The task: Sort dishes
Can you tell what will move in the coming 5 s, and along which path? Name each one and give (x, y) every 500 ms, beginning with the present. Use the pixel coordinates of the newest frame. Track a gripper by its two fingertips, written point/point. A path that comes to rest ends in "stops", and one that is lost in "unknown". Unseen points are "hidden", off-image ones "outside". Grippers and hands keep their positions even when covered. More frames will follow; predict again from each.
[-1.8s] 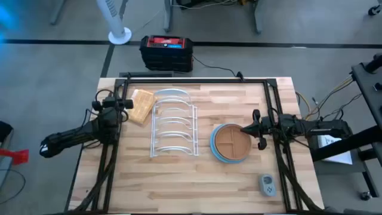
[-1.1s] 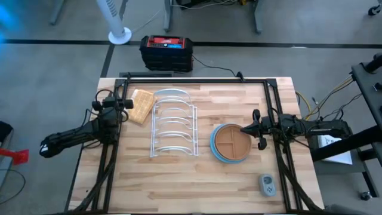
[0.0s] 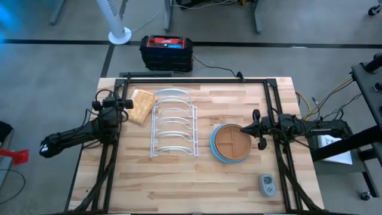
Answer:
robot's left gripper: (112, 91)/(117, 91) (112, 91)/(117, 91) (112, 91)/(117, 91) (112, 91)/(117, 91) (127, 84)/(130, 86) (112, 73)/(115, 75) (123, 76)/(127, 78) (135, 85)/(139, 87) (136, 87)/(140, 89) stops
robot's right gripper: (240, 130)/(240, 130) (240, 130)/(240, 130) (240, 128)/(240, 128) (240, 129)/(240, 129) (242, 126)/(242, 126) (242, 114)/(242, 114) (239, 113)/(239, 113) (237, 117)/(237, 117) (241, 131)/(244, 128) (246, 134)/(249, 131) (245, 135)/(248, 132)

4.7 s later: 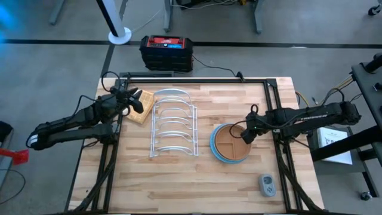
robot's right gripper: (246, 135)/(249, 132) (246, 134)/(248, 133) (246, 132)/(246, 132) (246, 131)/(246, 131) (245, 128)/(246, 127) (243, 127)/(246, 124) (236, 129)/(237, 124) (227, 127)/(228, 124) (223, 129)/(223, 124) stops

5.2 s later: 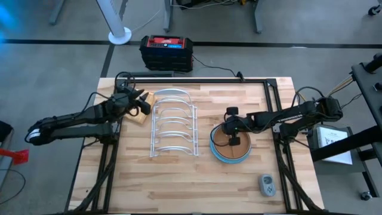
robot's left gripper: (145, 90)/(149, 93) (145, 90)/(149, 92) (145, 89)/(149, 92) (145, 89)/(149, 92) (145, 89)/(149, 92) (145, 89)/(149, 92) (145, 89)/(149, 91) (147, 88)/(151, 91) (153, 90)/(156, 93) stops

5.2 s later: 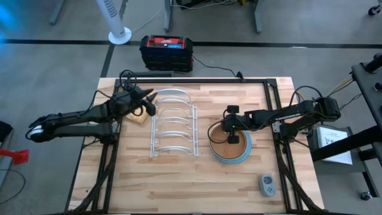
robot's left gripper: (154, 90)/(157, 93) (154, 90)/(157, 93) (154, 90)/(157, 93) (154, 90)/(157, 93) (155, 90)/(158, 93) (169, 97)/(171, 100) (189, 101)/(190, 106) (200, 104)/(200, 109) (199, 106)/(200, 111) stops
robot's right gripper: (223, 125)/(223, 125) (223, 127)/(223, 123) (223, 125)/(223, 125) (223, 122)/(223, 122) (226, 120)/(226, 120) (227, 119)/(227, 119) (228, 118)/(228, 118) (227, 121)/(227, 121) (226, 122)/(227, 116) stops

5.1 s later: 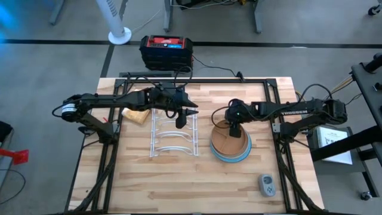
brown wooden divided plate: (229, 137) (229, 137) (227, 138) (229, 136) (229, 132) (221, 128) (206, 123) (193, 125) (188, 131) (186, 138) (184, 140)
robot's left gripper: (198, 107)/(198, 112) (198, 107)/(198, 112) (198, 107)/(198, 112) (198, 107)/(198, 112) (196, 108)/(196, 113) (175, 103)/(176, 109) (156, 98)/(158, 103) (149, 91)/(152, 95) (147, 88)/(151, 92) (150, 87)/(153, 91) (152, 86)/(156, 91)
robot's right gripper: (225, 123)/(226, 118) (225, 122)/(225, 119) (225, 121)/(225, 121) (229, 118)/(229, 118) (232, 114)/(232, 114) (229, 108)/(229, 108) (220, 107)/(220, 107) (208, 114)/(208, 114) (205, 120)/(205, 120) (200, 126)/(200, 126) (197, 129)/(197, 129)

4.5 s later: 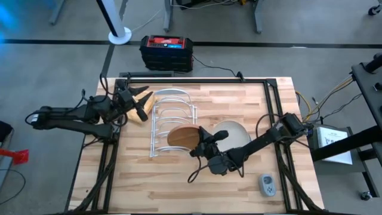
brown wooden divided plate: (186, 138) (183, 140) (181, 142) (180, 143) (180, 142) (180, 142) (178, 142) (175, 143) stops
robot's left gripper: (150, 87)/(153, 91) (152, 86)/(156, 90) (152, 86)/(156, 90) (153, 86)/(157, 91) (154, 87)/(157, 91) (154, 87)/(158, 91) (155, 88)/(158, 92) (155, 89)/(158, 94) (158, 105)/(160, 111) (159, 113)/(160, 119) (161, 115)/(162, 120)
robot's right gripper: (200, 127)/(200, 127) (197, 129)/(197, 129) (193, 130)/(193, 130) (190, 132)/(192, 129) (186, 132)/(191, 127) (184, 135)/(190, 127) (179, 138)/(186, 128) (183, 137)/(190, 126) (205, 139)/(212, 128) (229, 131)/(237, 122) (239, 127)/(248, 122)

